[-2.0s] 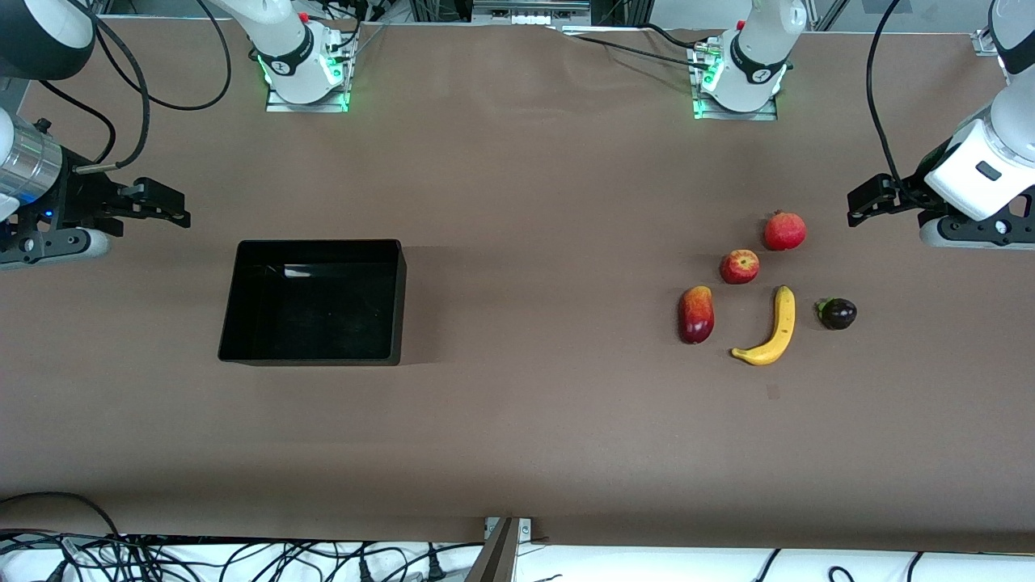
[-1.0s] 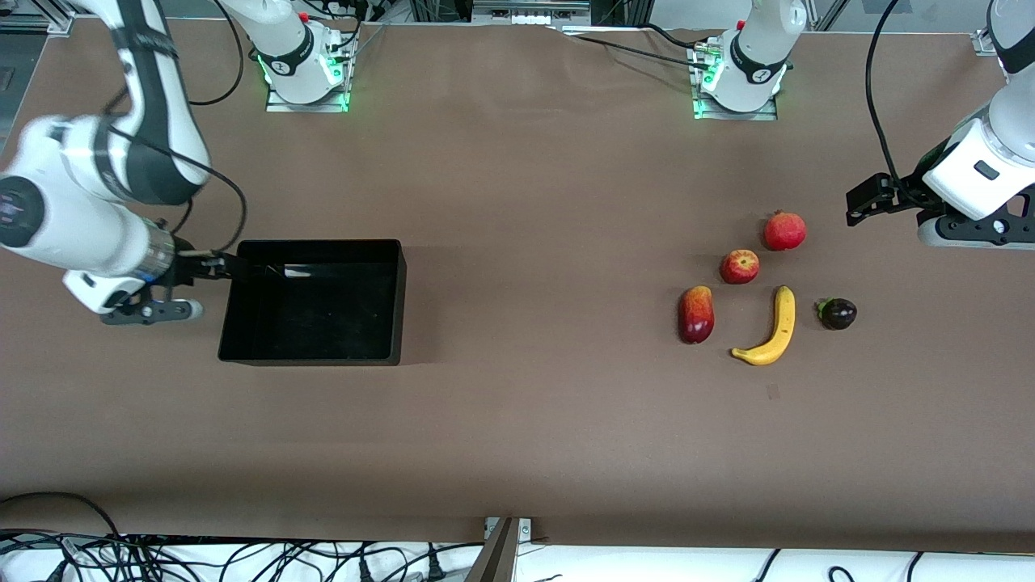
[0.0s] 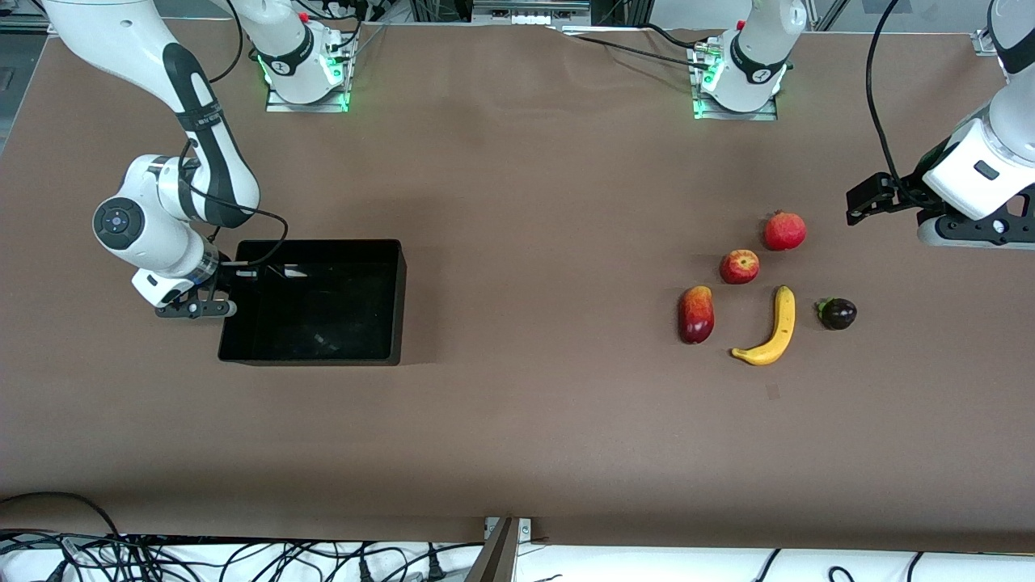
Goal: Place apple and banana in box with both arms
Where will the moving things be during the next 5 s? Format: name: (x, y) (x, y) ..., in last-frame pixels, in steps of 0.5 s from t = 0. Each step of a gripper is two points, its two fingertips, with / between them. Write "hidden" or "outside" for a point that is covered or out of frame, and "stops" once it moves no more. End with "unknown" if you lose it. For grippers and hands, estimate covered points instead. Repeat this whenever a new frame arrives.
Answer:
black box: (312, 302) (311, 306) (378, 296) (496, 285) (574, 288) (593, 297) stops
robot's left gripper: (851, 220)/(915, 222) (851, 220)/(916, 222) (854, 220)/(919, 222) (857, 220)/(922, 222) (858, 220)/(924, 222) (854, 211)/(919, 212) (834, 212)/(896, 215) (785, 230)/(841, 236) (739, 222)/(786, 237) (727, 245)/(769, 265) (730, 254)/(768, 274)
robot's right gripper: (230, 289)/(257, 288) (242, 291)/(243, 291) (283, 297)/(285, 296) (419, 273)/(421, 273) (495, 275)/(497, 274) (518, 277)/(520, 277) (498, 282)/(530, 283) (357, 287)/(412, 290) (228, 229)/(286, 227) (176, 203)/(236, 199) (160, 203)/(222, 198)

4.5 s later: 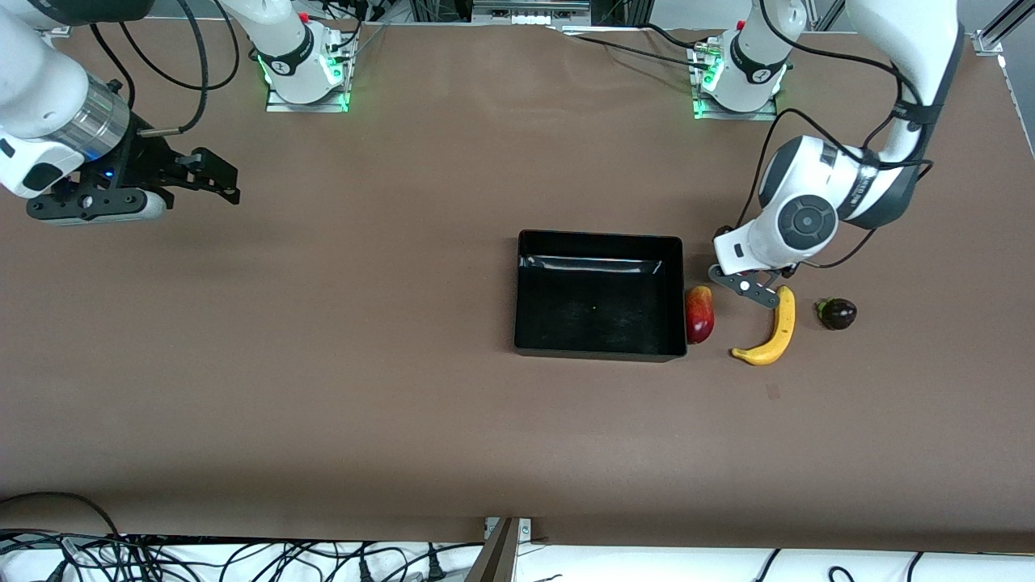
small red-yellow apple: hidden hidden hidden (727, 261) (696, 264) (665, 268) (637, 272) stops
yellow banana: (771, 330) (771, 330) (771, 330) (771, 330) (771, 330) (771, 330) (771, 330) (771, 330) (771, 330) (770, 322) (730, 306)
robot's left gripper: (726, 247)/(767, 267) (730, 254)/(769, 275) (732, 260)/(758, 274) (713, 253)/(743, 265) (631, 256)/(663, 260) (618, 266)/(647, 269) (623, 270)/(667, 274) (737, 299)/(787, 314) (760, 320)/(797, 344) (774, 323)/(787, 332) (753, 307)/(767, 316)
robot's right gripper: (173, 203)/(234, 199) (160, 203)/(222, 198) (146, 203)/(210, 199) stops

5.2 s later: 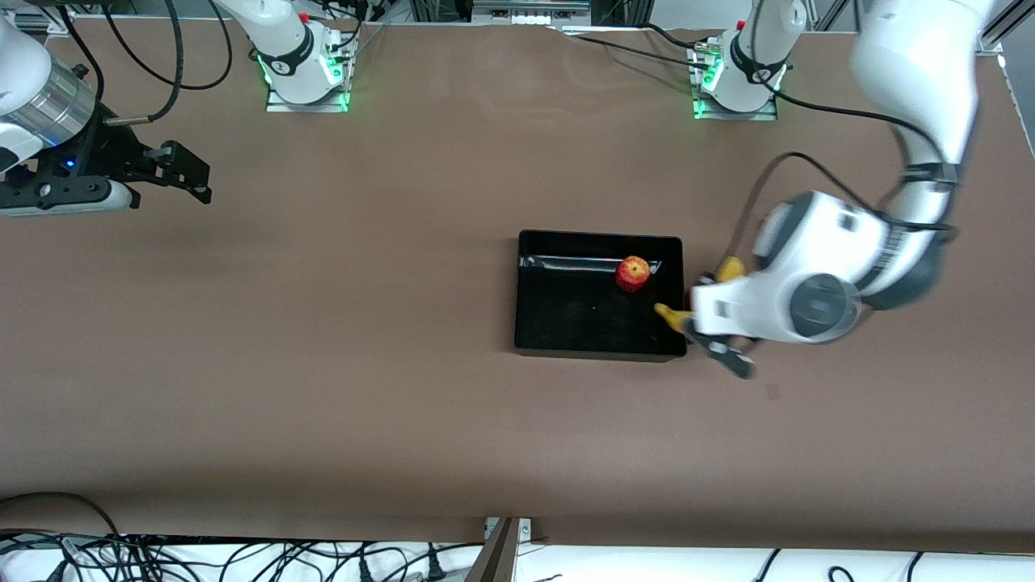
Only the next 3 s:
yellow banana: (707, 299) (588, 288) (577, 294) (571, 297) stops
robot's left gripper: (708, 298)/(722, 309) (596, 287)/(611, 294) (581, 291)/(595, 296) (573, 288)/(601, 296) (641, 297)/(692, 304) (794, 239)/(859, 247) (862, 205)/(929, 204)

